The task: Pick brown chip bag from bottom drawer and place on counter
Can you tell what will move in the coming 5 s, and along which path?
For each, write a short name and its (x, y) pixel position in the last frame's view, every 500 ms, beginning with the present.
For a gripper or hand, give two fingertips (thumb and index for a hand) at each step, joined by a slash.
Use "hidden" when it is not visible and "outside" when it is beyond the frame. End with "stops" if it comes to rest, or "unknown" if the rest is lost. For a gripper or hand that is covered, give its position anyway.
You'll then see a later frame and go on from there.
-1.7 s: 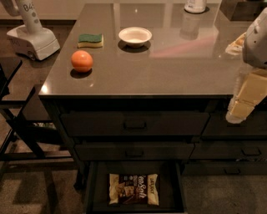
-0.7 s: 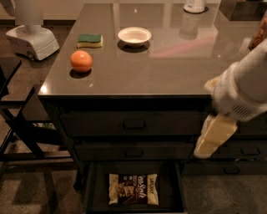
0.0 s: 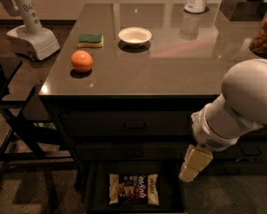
robot gripper: (185, 178)/(193, 117) (173, 185)/(182, 130) (160, 191)/(170, 143) (159, 192)/(169, 144) (147, 199)/(160, 155) (143, 202)/(156, 161) (139, 205)/(152, 168) (135, 209)/(149, 175) (135, 210)/(149, 178) (135, 210)/(147, 179) (135, 207)/(146, 176)

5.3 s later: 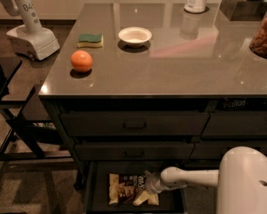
robot gripper: (136, 204)/(146, 172) (135, 203)/(145, 172) (135, 201)/(144, 171) (133, 202)/(142, 172) (133, 205)/(141, 173) (133, 203)/(140, 176) (133, 202)/(139, 178) (133, 202)/(139, 181) (133, 201)/(139, 181) (133, 200)/(138, 180) (133, 198)/(138, 179)
human hand: outside outside (1, 191)/(6, 203) (2, 183)/(9, 205) outside outside outside outside outside outside outside

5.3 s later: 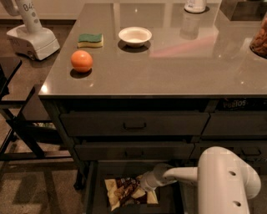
brown chip bag: (131, 191) (133, 190) (135, 189) (142, 189) (150, 190) (152, 189) (157, 187) (163, 182) (166, 179) (169, 177) (174, 172)
robot gripper: (133, 196)/(137, 179) (135, 195)/(139, 178) (137, 194)/(141, 176) (143, 194)/(148, 177) (152, 195)/(156, 178) (153, 194)/(158, 177) (157, 192)/(162, 175) (164, 188)/(169, 170) (166, 185)/(171, 168) (169, 183)/(175, 165) (174, 178)/(181, 160)

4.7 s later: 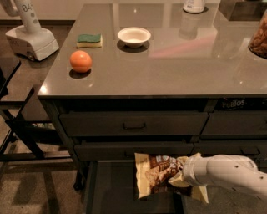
brown chip bag: (170, 176) (177, 171) (184, 165) (191, 153) (197, 141) (203, 130) (209, 108) (213, 93) (212, 89) (203, 77) (195, 65)
robot gripper: (170, 182)/(176, 164) (176, 177)/(183, 159) (183, 172)/(190, 153) (190, 161)/(198, 142) (196, 150)/(204, 130) (201, 138)/(209, 118) (206, 117)/(215, 96) (209, 101)/(219, 81) (208, 97)/(218, 76) (201, 85)/(211, 65) (194, 73)/(204, 53)

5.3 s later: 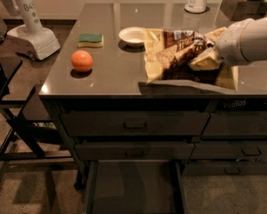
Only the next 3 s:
brown chip bag: (189, 57) (176, 52) (166, 53) (162, 61) (160, 64) (160, 63) (162, 61)
robot gripper: (190, 65)/(199, 46) (178, 59)/(186, 40) (169, 58)/(177, 40) (165, 66)/(173, 48) (163, 69)/(171, 51) (163, 68)/(172, 49) (164, 67)/(176, 44)

